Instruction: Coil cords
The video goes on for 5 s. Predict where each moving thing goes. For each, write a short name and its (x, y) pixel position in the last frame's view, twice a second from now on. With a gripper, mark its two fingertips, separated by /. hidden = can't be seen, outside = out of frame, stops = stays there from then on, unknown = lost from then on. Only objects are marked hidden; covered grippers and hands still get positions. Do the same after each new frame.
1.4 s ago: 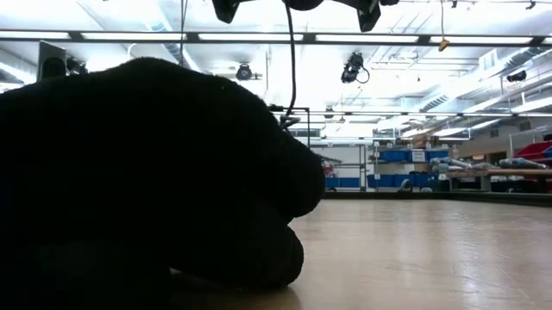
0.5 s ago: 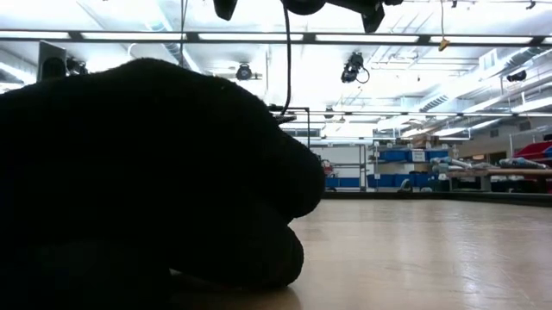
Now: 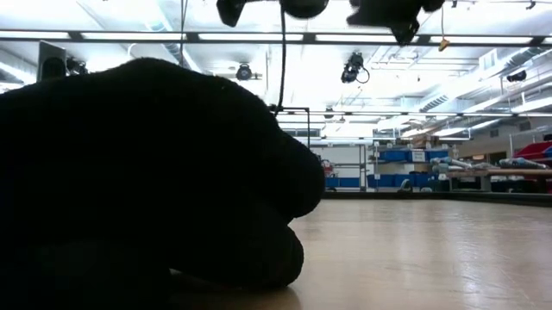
black spool: (304, 3) hidden hidden hidden (306, 1) (297, 12) (293, 23) (295, 30) (299, 22) (300, 27) (301, 22)
black cord: (260, 108) (269, 99) (278, 90) (286, 90) (319, 86) hidden hidden (279, 164) (266, 155) (268, 158) (263, 153)
robot's left gripper: outside outside outside outside outside (291, 2)/(291, 2) (270, 50)/(270, 50) (281, 39)/(281, 39) (286, 33)/(286, 33) (287, 35)/(287, 34) (273, 36)/(273, 28)
robot's right gripper: (351, 7)/(348, 23) (303, 20)/(305, 28) (297, 12)/(301, 21) (296, 17)/(297, 18) (328, 24)/(328, 25) outside outside/(340, 4) (313, 8)/(313, 16) (293, 4)/(294, 12) (289, 24)/(289, 25) (294, 30)/(294, 30)

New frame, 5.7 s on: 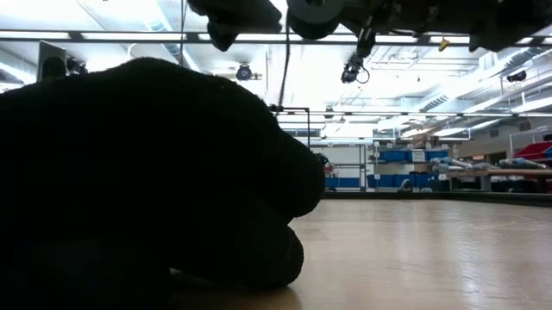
black cord: (260, 133) (270, 126) (281, 120) (289, 121) (296, 122) (299, 115) (294, 98) (290, 85) (287, 83) (289, 83) (295, 82)
robot's left gripper: (284, 29)/(283, 18) (305, 47)/(307, 38) (305, 17)/(308, 7) (309, 10)/(311, 3) (306, 18)/(306, 18) (303, 25)/(303, 24) outside outside outside outside outside
robot's right gripper: outside (310, 4)/(310, 4) outside outside outside outside (354, 23)/(352, 34) (323, 39)/(324, 46) (308, 31)/(310, 38) (306, 39)/(308, 45) (306, 43)/(306, 44)

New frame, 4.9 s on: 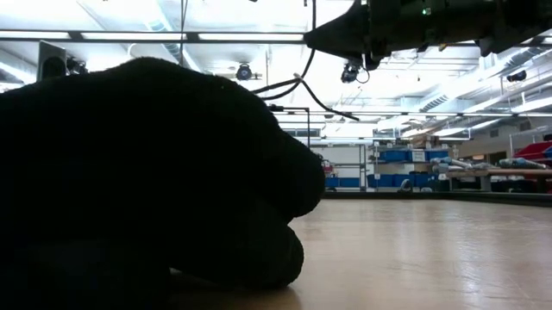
black spool: hidden hidden hidden (310, 15) (322, 45) (335, 75) (327, 60) (313, 41) (307, 18) hidden hidden
black cord: (292, 81) (307, 87) (330, 48) (349, 31) (358, 103) (367, 174) (358, 172) (313, 157) (267, 121) (278, 83) (283, 66)
robot's left gripper: outside outside (297, 10)/(297, 10) (300, 50)/(300, 50) (310, 117)/(310, 117) (318, 98)/(318, 98) (313, 80)/(313, 80) (289, 25)/(289, 21) (271, 12)/(271, 9) outside outside
robot's right gripper: (305, 40)/(307, 44) (316, 51)/(317, 51) (361, 0)/(361, 0) outside (365, 27)/(362, 37) (323, 50)/(322, 59) (314, 59)/(314, 60) (318, 36)/(318, 36) outside outside outside

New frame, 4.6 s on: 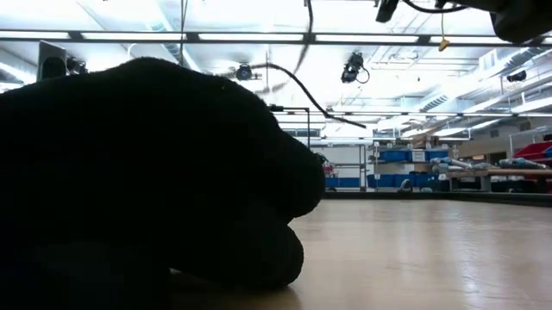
black cord: (280, 75) (284, 64) (289, 58) (296, 74) (303, 89) (302, 100) (295, 97) (314, 74) (319, 56) (331, 50) (374, 38)
robot's right gripper: outside outside outside outside outside outside outside outside/(361, 17) (333, 15)/(329, 30) (327, 21)/(327, 22) (372, 3)/(372, 3)

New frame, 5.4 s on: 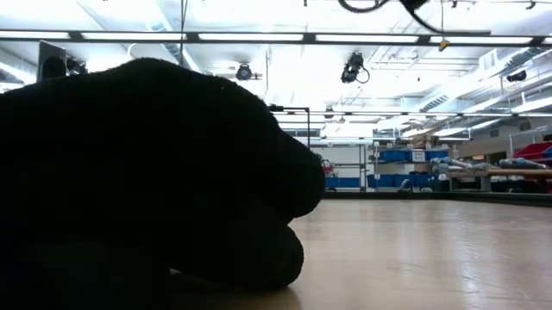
black spool: hidden (339, 2) (337, 6) (334, 10) (330, 15) (328, 13) (326, 9) (313, 26) (300, 42) (306, 35) (313, 24)
black cord: (404, 9) (423, 4) (427, 15) hidden hidden hidden hidden hidden (433, 175) (435, 174) (425, 174)
robot's left gripper: outside (329, 8)/(329, 8) (325, 26)/(325, 26) (318, 40)/(318, 40) (322, 43)/(322, 43) (320, 42)/(320, 42) (318, 41)/(318, 41) (293, 66)/(293, 66) (288, 70)/(288, 70) (289, 68)/(289, 68) (304, 49)/(304, 49)
robot's right gripper: outside outside outside outside outside outside outside outside outside/(390, 9) (318, 18)/(318, 33) (305, 15)/(306, 30)

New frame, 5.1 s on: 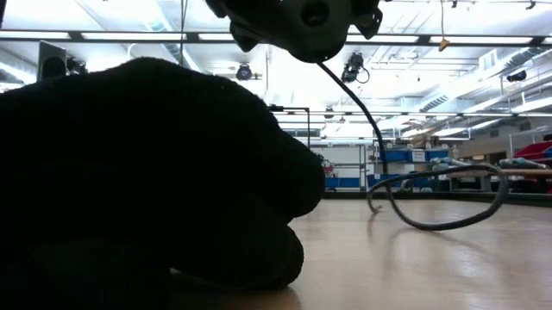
black spool: (315, 20) (313, 22) (304, 25) (332, 28) (361, 30) (357, 21) (353, 12) (349, 3) (346, 5) stops
black cord: (420, 174) (410, 174) (307, 177) (299, 176) (291, 174) (297, 155) (304, 135) (310, 116) (310, 119) stops
robot's left gripper: (306, 44)/(306, 44) (300, 45)/(300, 45) (287, 25)/(287, 23) outside outside outside (321, 18)/(324, 6) (325, 14)/outside (322, 24)/(326, 7) (316, 37)/(319, 20) (322, 23)/(326, 6)
robot's right gripper: (305, 14)/(306, 29) (308, 22)/(308, 22) (308, 18)/(308, 18) (323, 17)/(323, 17) (361, 27)/(361, 27) (373, 5)/(373, 5) outside outside outside stops

